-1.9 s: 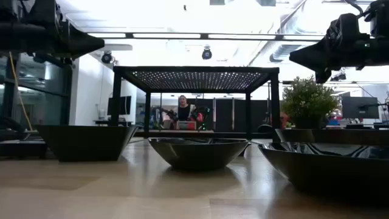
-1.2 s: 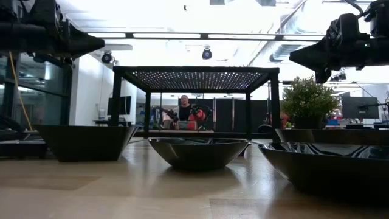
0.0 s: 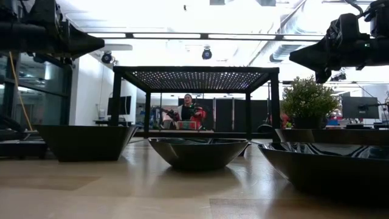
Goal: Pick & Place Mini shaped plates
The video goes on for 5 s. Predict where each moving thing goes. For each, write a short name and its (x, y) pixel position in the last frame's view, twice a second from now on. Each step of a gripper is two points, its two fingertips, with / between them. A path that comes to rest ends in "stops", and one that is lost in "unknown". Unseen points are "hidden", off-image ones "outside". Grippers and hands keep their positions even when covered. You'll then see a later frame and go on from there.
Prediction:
robot's right gripper: (289, 57)/(288, 59) (288, 57)/(288, 59) (289, 56)/(288, 60) (294, 66)/(292, 71) (303, 78)/(302, 85) (321, 84)/(326, 91) (373, 94)/(384, 97) outside (388, 122)/outside (382, 123)/outside (387, 135)/outside

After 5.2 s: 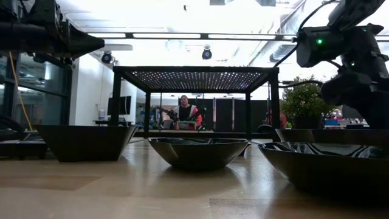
small black square dish: hidden hidden hidden (377, 130) (358, 102) (310, 50) (263, 54) (245, 58) (237, 62) hidden hidden
robot's right gripper: (386, 139)/outside (386, 139)/outside outside (384, 126)/(384, 126) (365, 97)/(365, 97) (315, 49)/(315, 49) (266, 48)/(266, 48) (237, 58)/(237, 58) (242, 64)/(242, 64) (238, 70)/(238, 70) (241, 74)/(242, 74)

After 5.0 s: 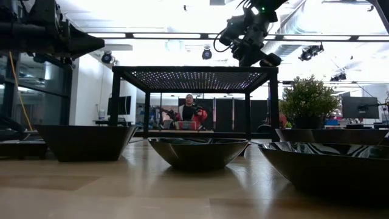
robot's right gripper: (241, 74)/(242, 74) (241, 73)/(241, 74) (239, 72)/(241, 73) (235, 67)/(244, 74) (248, 54)/(258, 61) (275, 35)/(284, 41) (321, 48)/(330, 56) (358, 67)/(364, 76) (366, 79)/(378, 86) (372, 88)/(388, 97) (355, 96)/(376, 103)

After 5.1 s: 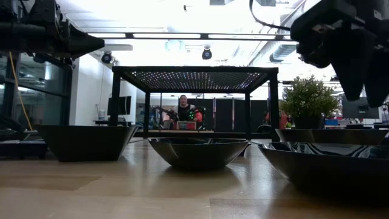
small black square dish: (332, 144) (332, 144) (332, 144) (332, 144) (332, 144) (332, 144) (333, 144) (334, 144) (334, 135) (323, 108) (288, 56)
robot's right gripper: (356, 102)/(377, 108) (357, 127)/(377, 131) (353, 134)/(373, 138) (349, 134)/(369, 138) (350, 140)/(371, 144) (346, 142)/(363, 144) (348, 143)/(357, 144) (350, 143)/(352, 144) (356, 141)/(356, 141) (346, 104)/(346, 104) (304, 63)/(304, 63)

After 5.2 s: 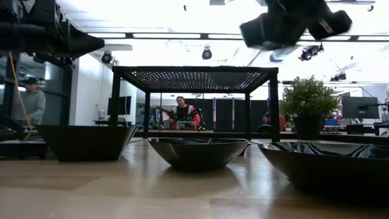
small black square dish: (272, 32) (256, 34) (239, 35) (225, 35) (229, 44) (230, 54) (227, 56) (227, 58) (227, 62) (227, 66) (227, 69)
robot's right gripper: (288, 39)/(288, 39) (250, 36)/(250, 36) (241, 50)/(241, 50) (234, 40)/(234, 40) (237, 47)/(237, 47) (239, 56)/(239, 56) (237, 61)/(237, 61) (237, 63)/(237, 63) (238, 64)/(238, 64) (238, 64)/(239, 66) (238, 65)/(241, 68)

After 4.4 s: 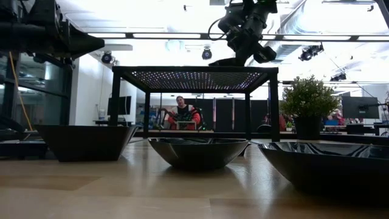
robot's right gripper: (238, 64)/(239, 65) (238, 66)/(240, 67) (237, 65)/(243, 69) (238, 60)/(244, 65) (247, 49)/(253, 54) (271, 32)/(274, 38) (284, 18)/(285, 25) (307, 6)/(310, 15) (342, 32)/(350, 46) (331, 69)/(340, 84) (386, 85)/outside

